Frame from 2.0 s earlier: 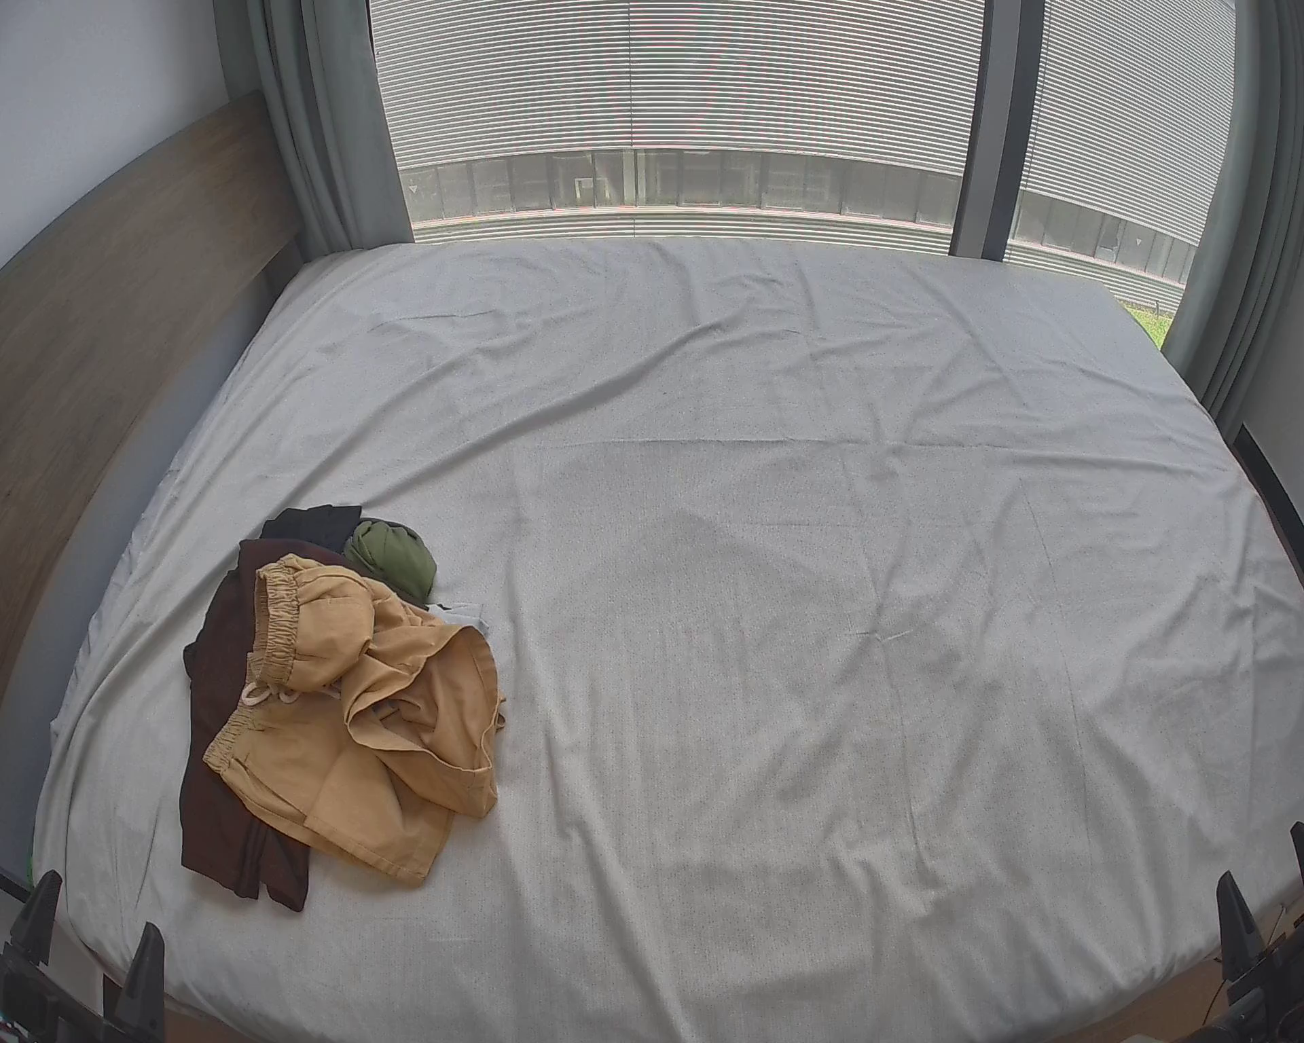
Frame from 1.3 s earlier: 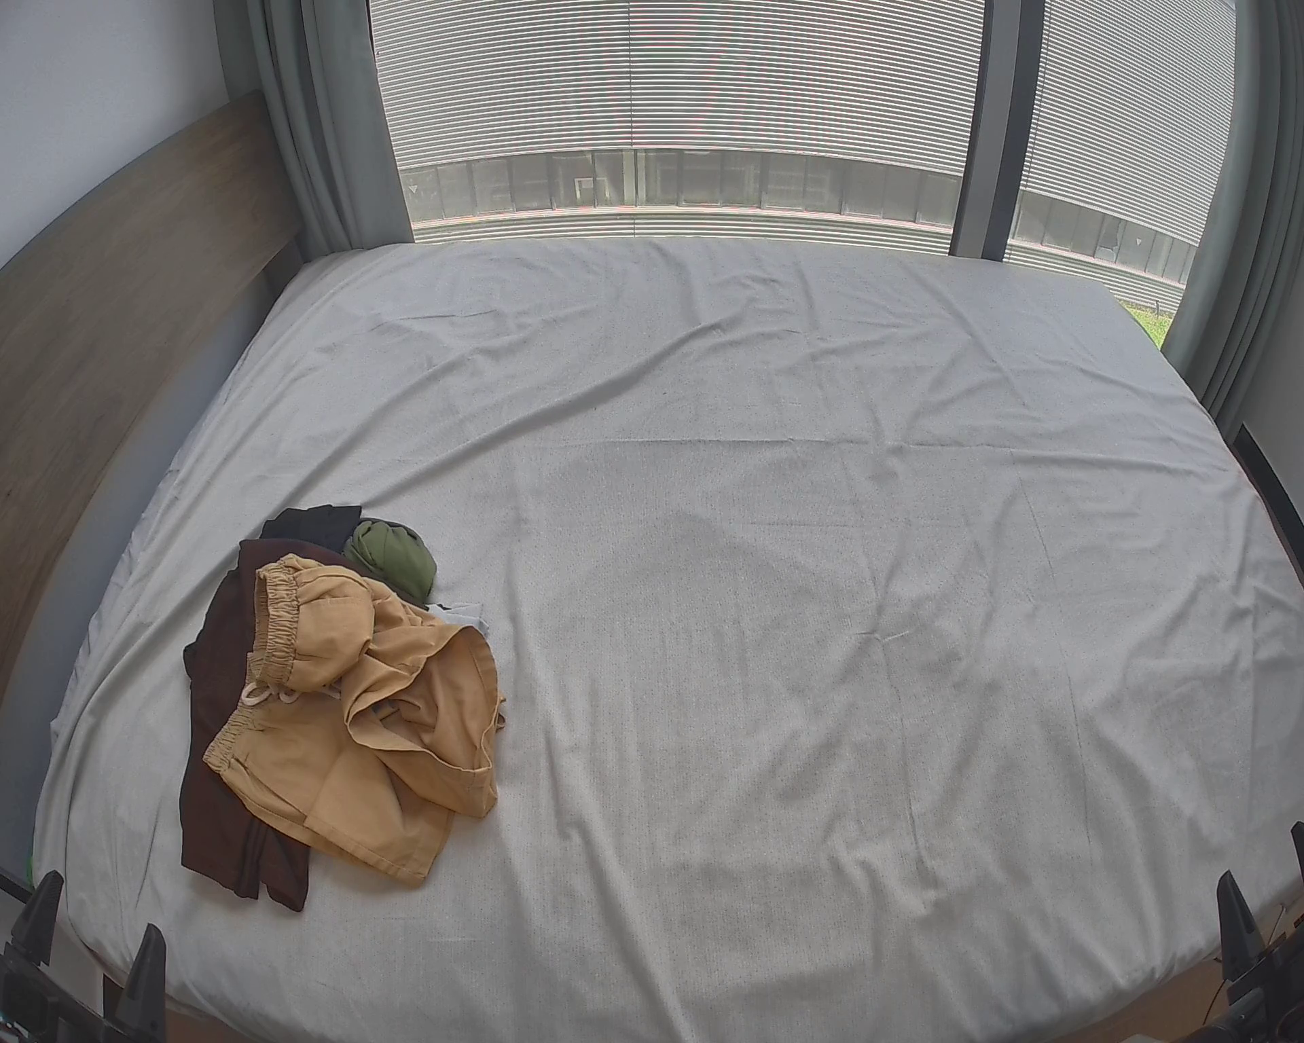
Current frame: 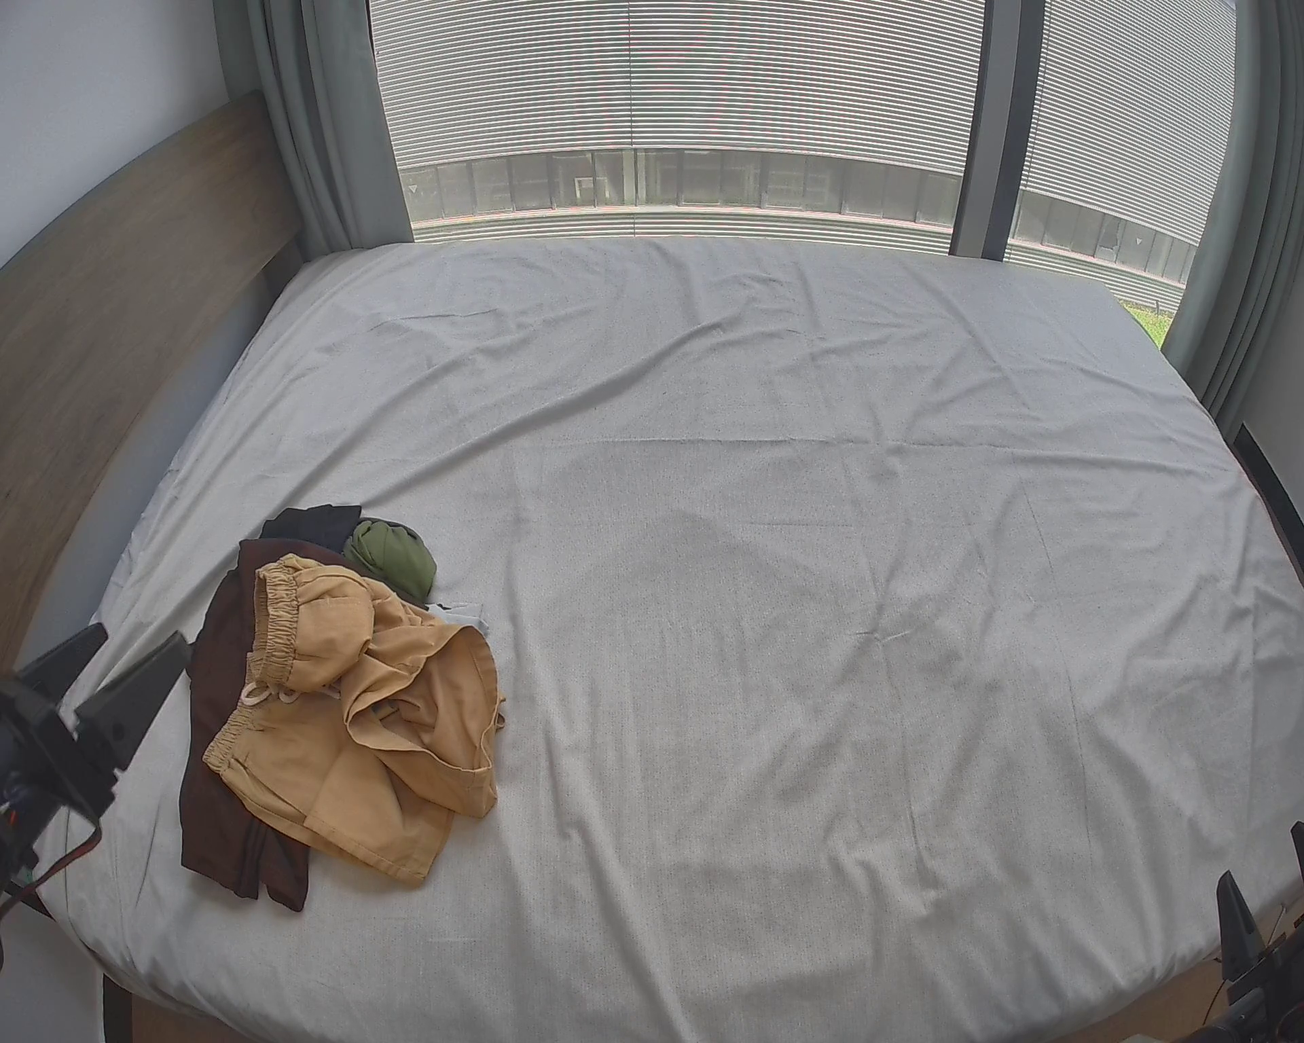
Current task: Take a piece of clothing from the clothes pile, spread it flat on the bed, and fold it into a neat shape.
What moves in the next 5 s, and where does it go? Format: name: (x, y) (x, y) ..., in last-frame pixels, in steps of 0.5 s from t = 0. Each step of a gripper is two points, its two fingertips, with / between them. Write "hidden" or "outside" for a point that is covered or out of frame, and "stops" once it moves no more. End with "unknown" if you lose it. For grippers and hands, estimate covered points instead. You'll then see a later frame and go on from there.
tan drawstring shorts: (361, 717) (361, 717) (361, 717) (361, 717) (361, 717) (361, 717) (361, 717) (361, 717) (366, 714) (373, 711) (395, 699)
robot's left gripper: (97, 628)/(172, 643) (196, 564)/(277, 553) (216, 593)/(288, 577) (236, 594)/(304, 575) (245, 606)/(308, 582) (264, 605)/(322, 571) (291, 604)/(350, 573) (305, 597)/(343, 577) (329, 583)/(333, 581) (368, 553)/(372, 550) (394, 526)/(398, 524)

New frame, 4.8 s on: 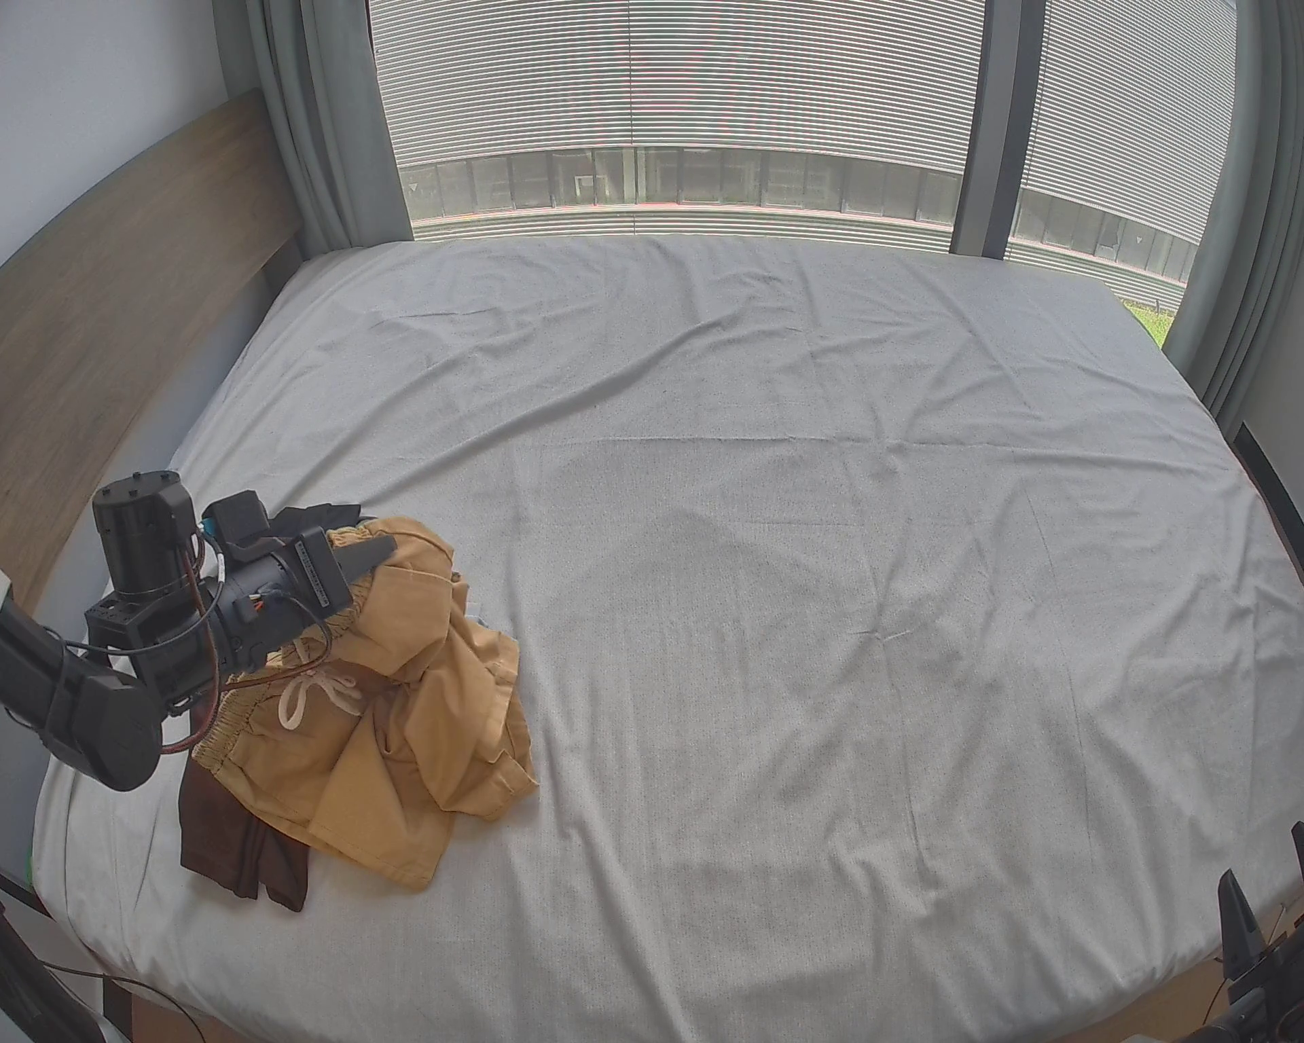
tan drawstring shorts: (377, 709) (421, 683) (483, 657) (549, 631) (615, 605) (652, 583) (656, 541) (639, 536) (640, 566) (642, 590) (638, 588)
robot's left gripper: (387, 545)/(391, 543) (425, 519)/(429, 518) (501, 474)/(506, 472) (577, 383)/(582, 379) (621, 344)/(626, 339) (662, 309)/(667, 304) (660, 220)/(663, 212) (657, 139)/(659, 129) (664, 231)/(667, 222) (651, 264)/(655, 256) (648, 242)/(651, 234)

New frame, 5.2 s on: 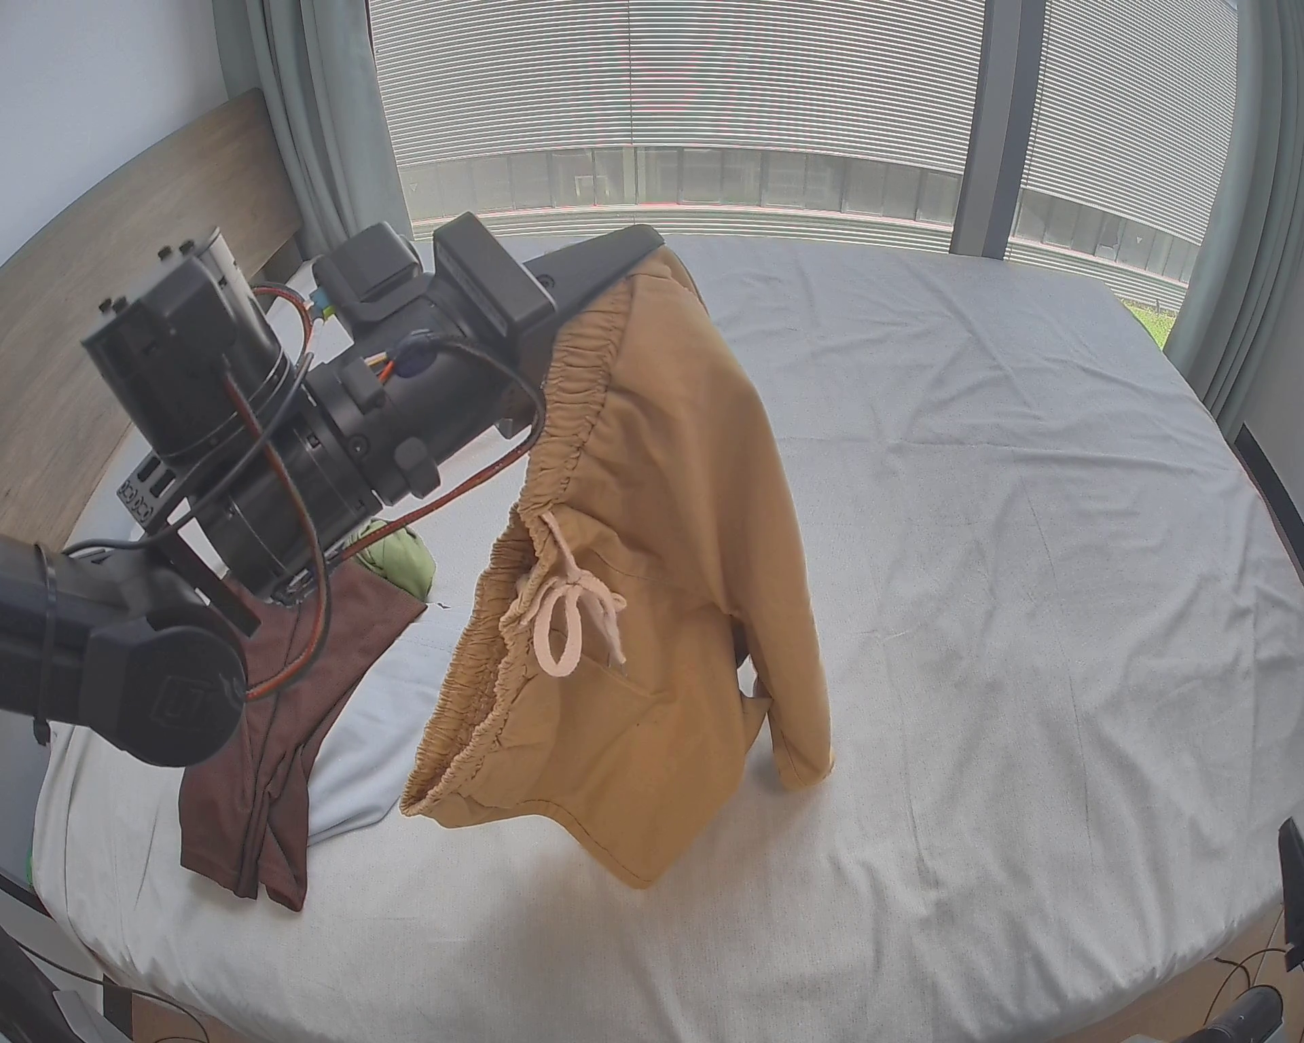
tan drawstring shorts: (636, 583) (629, 581) (623, 592) (612, 613) (603, 629) (598, 628) (597, 627) (597, 627) (605, 630) (629, 649) (656, 682)
robot's left gripper: (647, 238)/(650, 230) (634, 238)/(638, 231) (626, 260)/(629, 253) (593, 317)/(596, 311) (557, 375)/(561, 370) (550, 369)/(553, 364) (552, 369)/(556, 364) (551, 368)/(555, 363) (551, 364)/(554, 358) (556, 417)/(559, 413) (516, 511)/(520, 508)
robot's right gripper: (1292, 815)/outside (1249, 641)/(1270, 640) (1055, 539)/(1099, 585) (978, 603)/(1031, 644) (905, 651)/(962, 689) (860, 718)/(921, 751) (808, 745)/(873, 772) (791, 749)/(842, 768) (825, 762)/(828, 763) (909, 742)/(912, 743) (918, 778)/(921, 778)

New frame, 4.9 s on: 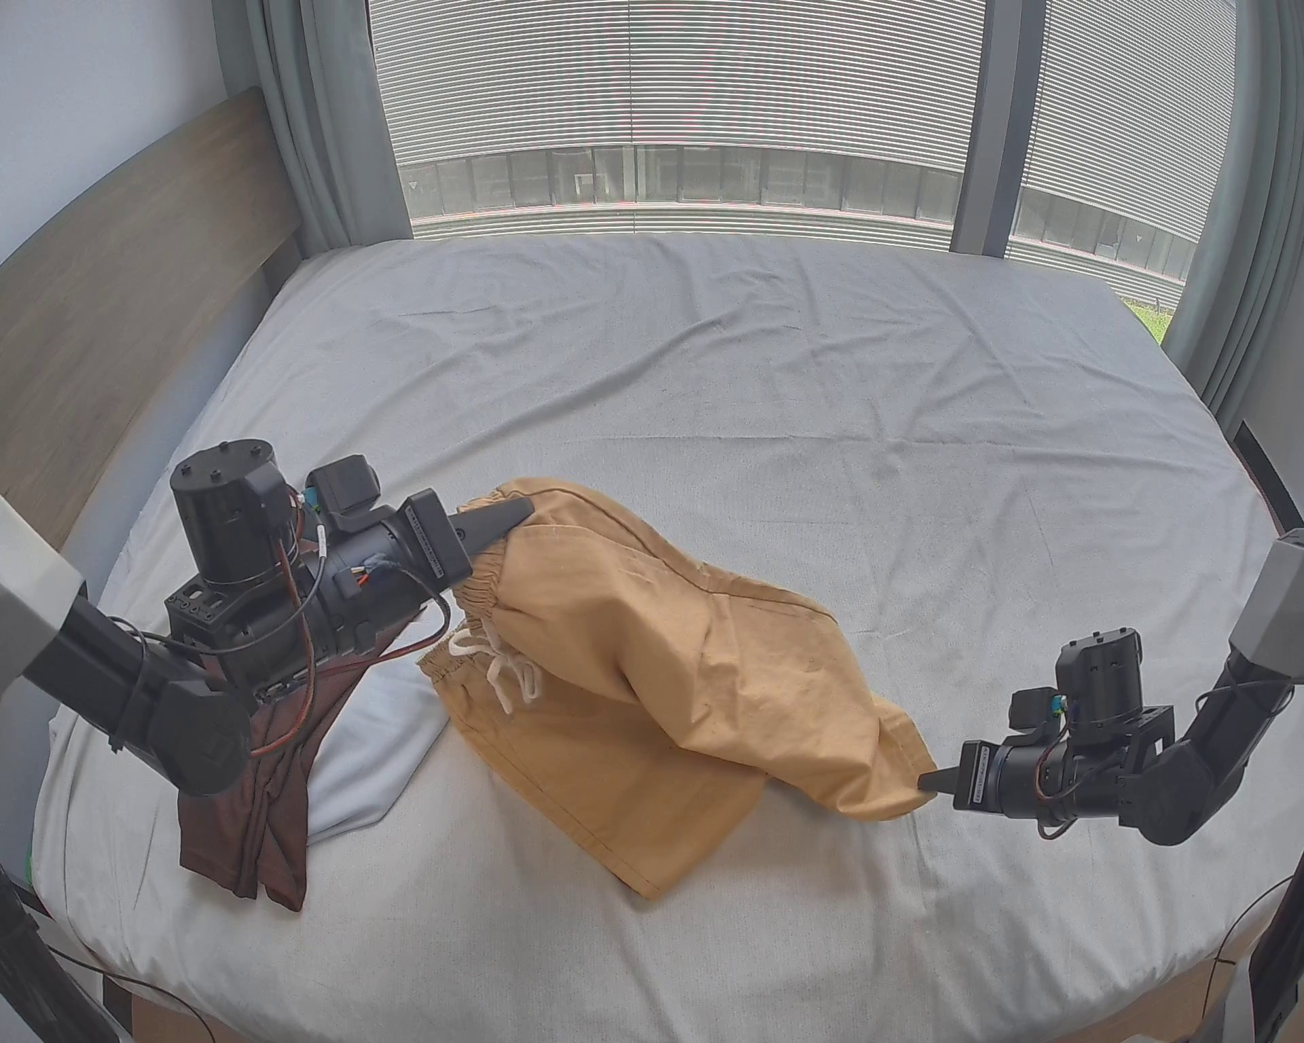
tan drawstring shorts: (656, 680) (656, 691) (656, 697) (656, 695) (657, 696) (658, 698) (658, 701) stops
robot's left gripper: (523, 505)/(527, 502) (502, 531)/(506, 529) (487, 544)/(491, 542) (484, 538)/(488, 535) (486, 543)/(489, 541) (486, 549)/(490, 547) (475, 559)/(479, 557) (455, 574)/(459, 572) stops
robot's right gripper: (922, 774)/(925, 775) (904, 812)/(907, 812) (864, 790)/(929, 792) (851, 718)/(904, 743) (853, 700)/(886, 728) (875, 720)/(877, 722) (890, 784)/(892, 786) (872, 779)/(874, 780) (863, 645)/(903, 678) (837, 651)/(877, 682) (853, 685)/(855, 686)

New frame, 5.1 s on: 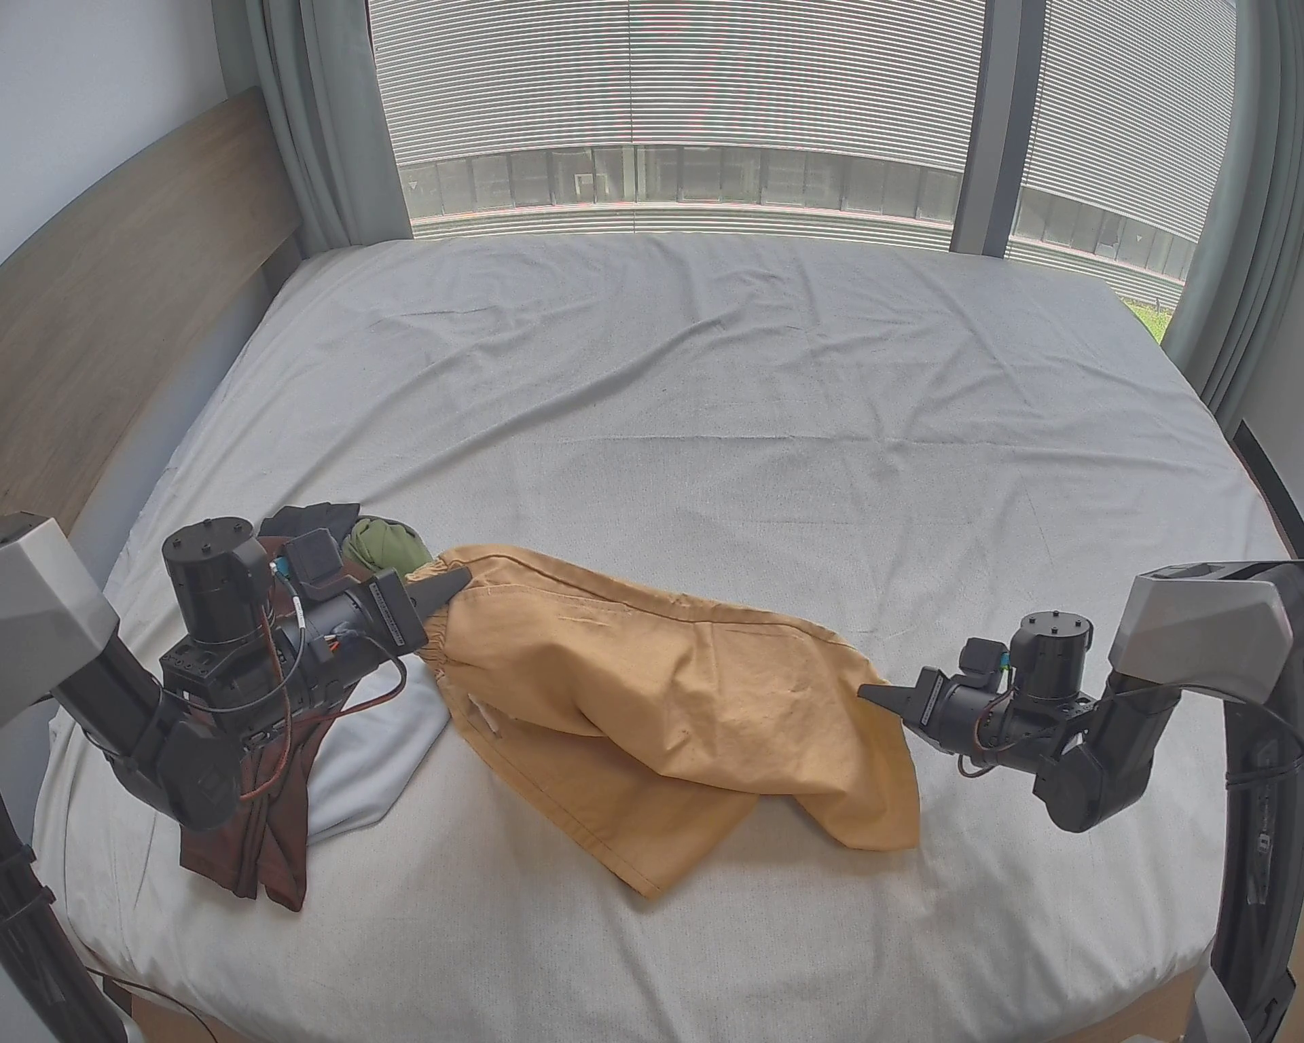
tan drawstring shorts: (662, 709) (657, 724) (644, 731) (638, 727) (635, 723) (640, 723) (644, 723) (644, 723) (646, 723) (653, 710) (664, 679)
robot's left gripper: (462, 574)/(466, 572) (463, 602)/(467, 600) (447, 603)/(451, 602) (450, 602)/(454, 600) (450, 599)/(454, 598) (451, 601)/(454, 599) (451, 600)/(455, 598) (450, 601)/(453, 600) (450, 602)/(453, 600) (449, 594)/(453, 592) (444, 506)/(447, 504)
robot's right gripper: (861, 685)/(863, 687) (836, 767)/(838, 768) (792, 871)/(795, 870) (783, 827)/(838, 826) (776, 763)/(826, 774) (766, 742)/(815, 752) (798, 714)/(845, 726) (782, 703)/(829, 716) (775, 680)/(823, 695) (806, 674)/(808, 675) (859, 594)/(861, 595)

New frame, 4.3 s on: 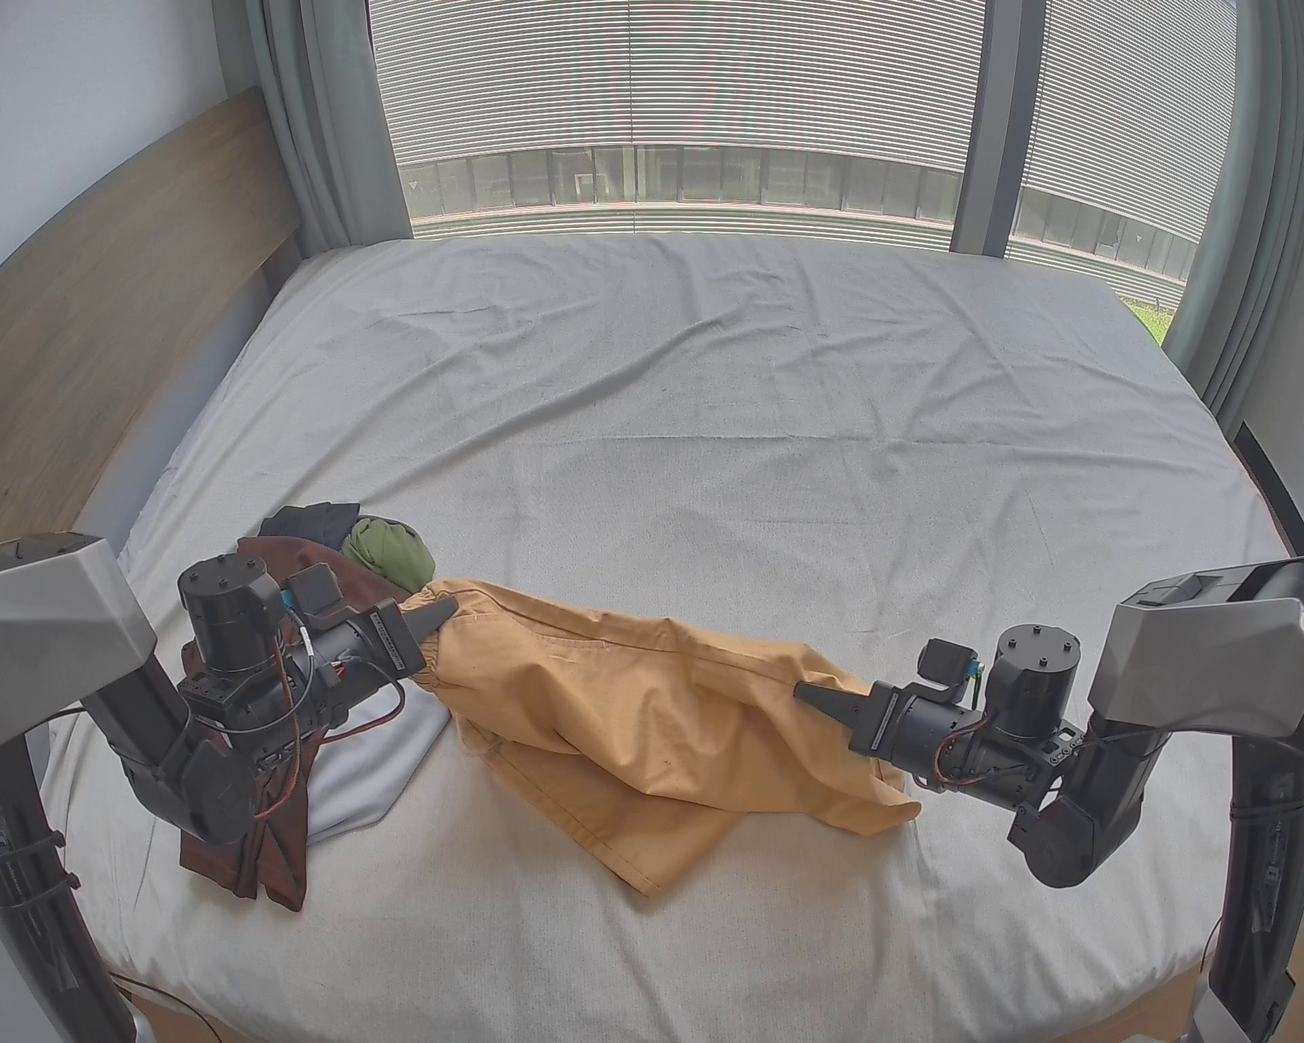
tan drawstring shorts: (648, 723) (659, 691) (671, 659) (683, 627) (688, 619) (681, 610) (673, 597) (677, 587) (687, 574) (687, 562) (671, 563)
robot's left gripper: (449, 603)/(453, 601) (448, 546)/(452, 544) (434, 475)/(437, 473) (431, 472)/(435, 469) (423, 463)/(426, 461) (390, 494)/(394, 491) (356, 448)/(359, 444) (359, 456)/(362, 453) (363, 458)/(366, 455) (352, 444)/(355, 441) (341, 436)/(344, 432)
robot's right gripper: (800, 681)/(806, 683) (830, 623)/(833, 624) (900, 546)/(902, 547) (952, 492)/(954, 494) (982, 451)/(984, 452) (989, 426)/(991, 427) (997, 391)/(999, 393) (996, 378)/(998, 380) (1003, 338)/(1005, 341) (1018, 290)/(1020, 293) (997, 333)/(999, 335)

